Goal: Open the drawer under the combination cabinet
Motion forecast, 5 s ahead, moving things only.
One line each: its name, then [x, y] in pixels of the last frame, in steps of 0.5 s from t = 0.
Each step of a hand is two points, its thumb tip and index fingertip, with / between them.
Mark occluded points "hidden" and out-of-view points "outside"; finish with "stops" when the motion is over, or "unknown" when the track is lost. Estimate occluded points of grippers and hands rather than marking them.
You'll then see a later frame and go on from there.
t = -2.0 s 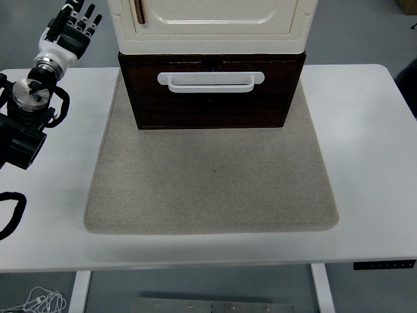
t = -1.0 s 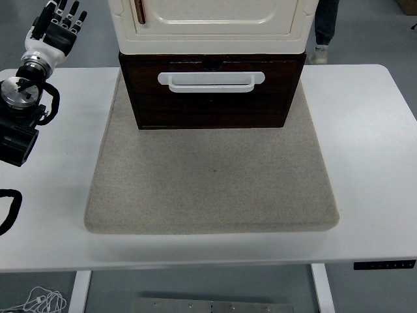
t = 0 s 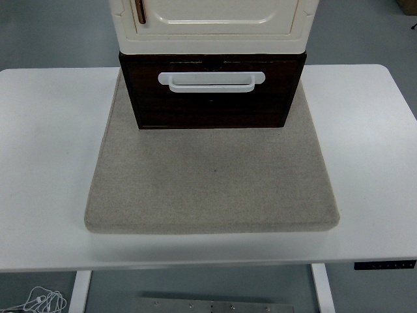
black and white robot hand: outside outside outside [265, 33]/[279, 7] [217, 85]/[247, 39] [196, 108]/[226, 58] [201, 108]/[225, 61] [209, 115]/[230, 69] [212, 118]/[233, 73] [211, 121]/[231, 77] [212, 127]/[232, 85]

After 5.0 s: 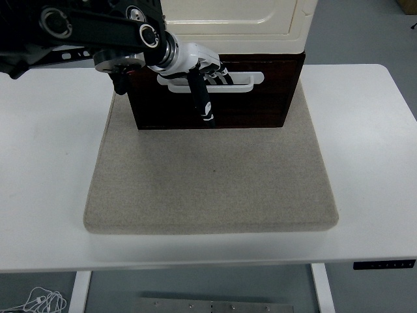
dark wooden drawer with white handle: [212, 80] [212, 82] [212, 87] [212, 91] stops
black and white robot hand: [212, 127]/[232, 85] [208, 132]/[231, 90] [206, 140]/[235, 102] [200, 144]/[235, 110] [197, 149]/[235, 116] [197, 151]/[242, 119] outside outside outside outside outside

